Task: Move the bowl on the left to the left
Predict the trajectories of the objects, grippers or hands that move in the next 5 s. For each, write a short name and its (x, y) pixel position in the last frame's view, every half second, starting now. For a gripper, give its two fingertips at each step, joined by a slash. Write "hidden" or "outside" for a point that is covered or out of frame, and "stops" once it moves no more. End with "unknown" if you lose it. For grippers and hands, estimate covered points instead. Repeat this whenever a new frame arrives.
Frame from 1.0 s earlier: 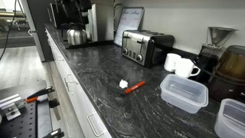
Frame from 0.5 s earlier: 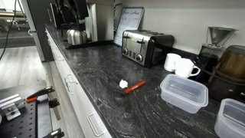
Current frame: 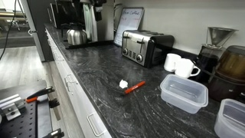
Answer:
clear plastic container: (184, 94) (184, 94) (184, 94) (184, 94) (184, 94) (184, 94) (184, 94) (186, 94) (192, 94) (186, 87) (160, 72)
black robot gripper: (85, 17)/(98, 21) (118, 27)/(143, 27) (141, 47)/(169, 47) (149, 60)/(178, 64) (151, 69)/(176, 77) (149, 75)/(173, 84) (151, 82)/(171, 90) (158, 89)/(168, 92) (166, 89)/(171, 90) (160, 83)/(165, 83) (138, 71)/(142, 70)

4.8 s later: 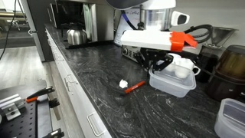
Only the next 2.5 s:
clear plastic container: (172, 79) (143, 62) (130, 60) (118, 60) (109, 60) (111, 64)
black robot gripper: (148, 76)/(152, 76) (122, 64)/(126, 62) (111, 63)/(115, 62) (102, 64)/(104, 62) (95, 65)/(99, 64) (96, 69)/(105, 67)

